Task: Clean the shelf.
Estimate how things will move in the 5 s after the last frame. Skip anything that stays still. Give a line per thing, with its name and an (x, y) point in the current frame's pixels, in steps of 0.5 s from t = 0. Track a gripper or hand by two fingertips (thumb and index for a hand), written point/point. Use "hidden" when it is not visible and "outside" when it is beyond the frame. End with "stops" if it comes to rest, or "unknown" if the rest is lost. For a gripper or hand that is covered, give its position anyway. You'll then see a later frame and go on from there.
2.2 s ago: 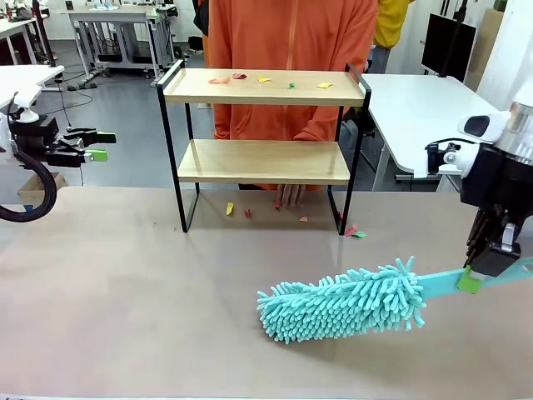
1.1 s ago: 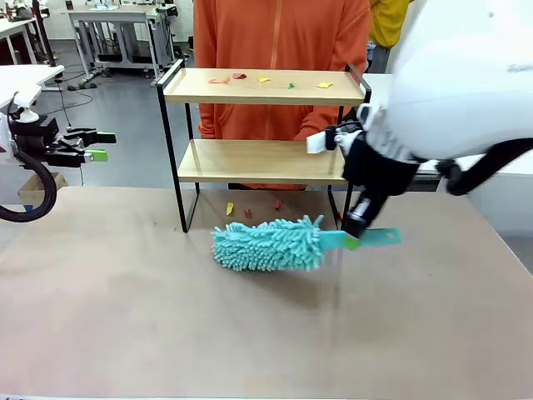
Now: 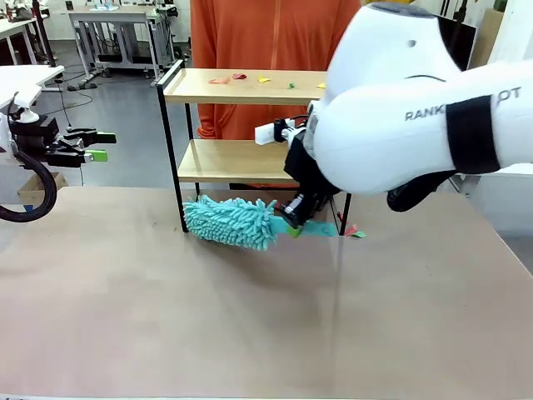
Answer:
turquoise microfiber duster: (248, 223) (242, 204) (244, 200) (239, 199) (229, 197) (219, 199) (215, 206) (219, 213) (240, 215) (261, 218) (294, 225)
robot's right gripper: (297, 232)/(293, 234) (278, 212)/(272, 215) (265, 210)/(260, 211) (264, 212)/(259, 214) (233, 209)/(228, 210) (218, 209)/(212, 209) (213, 224)/(208, 225) (213, 232)/(208, 233) (219, 232)/(214, 232) (259, 242)/(253, 241) (299, 253)/(293, 252)

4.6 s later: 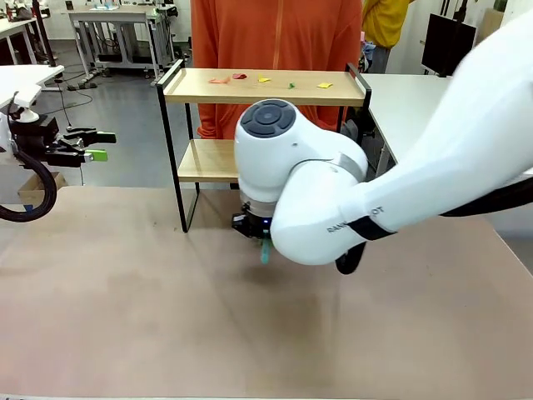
turquoise microfiber duster: (265, 218) (302, 226) (321, 229) (317, 226) (301, 229) (290, 246) (337, 283) (355, 297) (363, 305) stops
robot's right gripper: (267, 244)/(262, 243) (308, 256)/(302, 255) (341, 264)/(334, 263) (332, 263)/(326, 262) (315, 264)/(308, 263) (327, 271)/(320, 272) (400, 293)/(394, 295) (447, 320)/(442, 324) stops

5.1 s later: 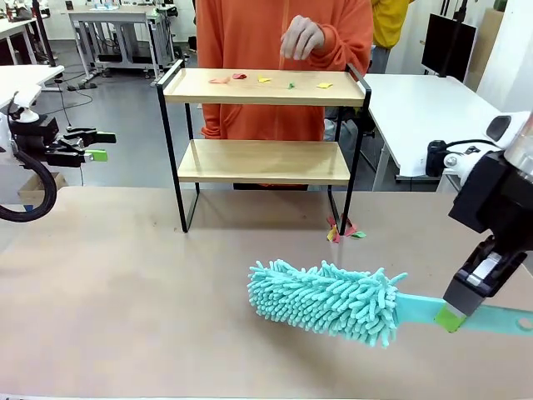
turquoise microfiber duster: (364, 306) (364, 306) (364, 306) (339, 265) (273, 161) (208, 58) (207, 58) (177, 24) (180, 21) (187, 38) (179, 58)
person's hand: (281, 42)/(281, 55) (286, 61)/(285, 73) (286, 61)/(285, 73) (291, 76)/(291, 89) (305, 114)/(306, 127) (318, 152)/(321, 165) outside outside outside outside outside
robot's right gripper: (449, 322)/(444, 326) (449, 322)/(444, 326) (449, 322)/(444, 326) (445, 303)/(440, 307) (398, 175)/(389, 174) (254, 69)/(242, 64) (251, 69)/(239, 64) (189, 17)/(177, 12) (198, 22)/(188, 19) (180, 43)/(171, 41) (169, 59)/(161, 57)

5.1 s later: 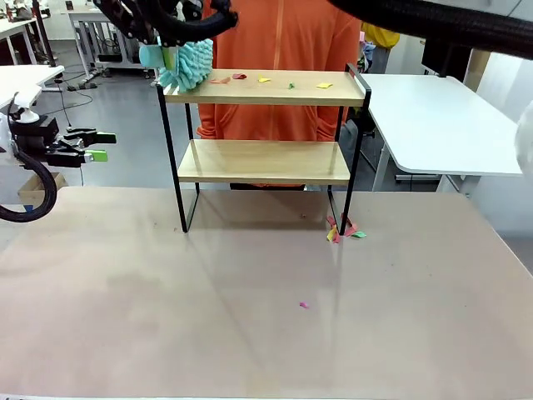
turquoise microfiber duster: (180, 62) (180, 68) (199, 70) (251, 75) (304, 81) (353, 86) (359, 84) (364, 68) (334, 49) (269, 108) (302, 217)
long salmon paper scrap: (219, 81) (219, 81) (225, 81) hidden hidden hidden hidden hidden (357, 192) (336, 242) hidden
red paper scrap: (239, 77) (239, 77) (239, 77) hidden hidden hidden (340, 164) stops
yellow paper scrap: (264, 80) (264, 80) (264, 80) hidden hidden hidden (355, 209) stops
small green paper scrap: (291, 86) (291, 86) (291, 86) hidden hidden hidden (377, 223) (377, 223) (377, 223) (377, 223) hidden
yellow paper scrap: (324, 85) (324, 85) (324, 85) hidden hidden (370, 123) (388, 204) stops
robot's right gripper: (169, 64)/(161, 63) (170, 72)/(162, 71) (196, 77)/(188, 75) (239, 106)/(232, 104) (302, 113)/(294, 111) (358, 115)/(351, 113) (368, 113)/(360, 110) (378, 83)/(370, 80) (367, 62)/(358, 59) (327, 126)/(320, 125) (374, 230)/(369, 232)

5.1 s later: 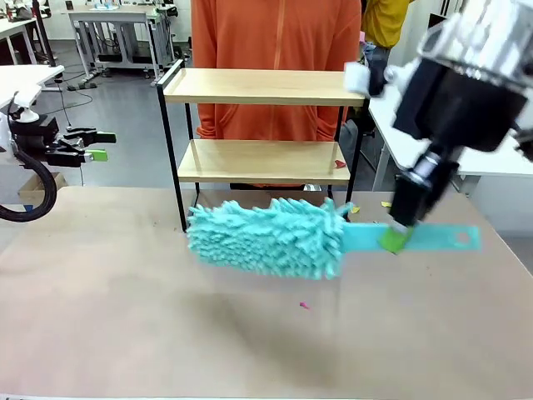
turquoise microfiber duster: (308, 238) (360, 266) (356, 273) (356, 272) (356, 238) (341, 198) (330, 190) (323, 186) stops
robot's left gripper: (109, 157)/(117, 139) (109, 157)/(117, 139) (109, 157)/(117, 139) (109, 157)/(117, 139) (117, 160)/(126, 142) (147, 175)/(151, 154) (141, 191)/(152, 165) (135, 202)/(150, 176) (139, 204)/(153, 180) (173, 207)/(186, 185) (197, 205)/(210, 182)
robot's right gripper: (389, 244)/(385, 246) (451, 280)/(447, 283) (447, 285)/(444, 288) (447, 284)/(444, 287) (443, 253)/(440, 257) (426, 203)/(426, 206) (414, 188)/(416, 192) (409, 187)/(410, 191) stops

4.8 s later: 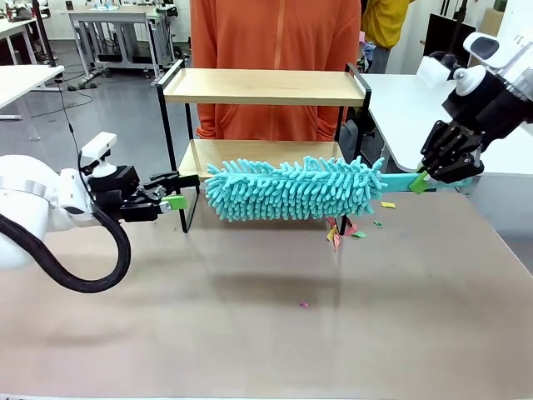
turquoise microfiber duster: (325, 188) (325, 188) (325, 188) (326, 188) (326, 188) (326, 189) (326, 189) (327, 191) (328, 192) (329, 193) (317, 137)
robot's left gripper: (187, 203)/(199, 181) (214, 208)/(227, 183) (244, 209)/(253, 184) (255, 209)/(264, 184) (268, 197)/(269, 194) (266, 200)/(270, 192) (268, 196)/(270, 192) stops
robot's right gripper: (410, 187)/(411, 191) (410, 187)/(411, 191) (410, 187)/(411, 191) (411, 187)/(412, 191) (412, 187)/(413, 191) (412, 188)/(414, 191) (413, 189)/(415, 193) (413, 174)/(426, 200) (442, 124)/(451, 142) (527, 82)/outside (525, 90)/outside

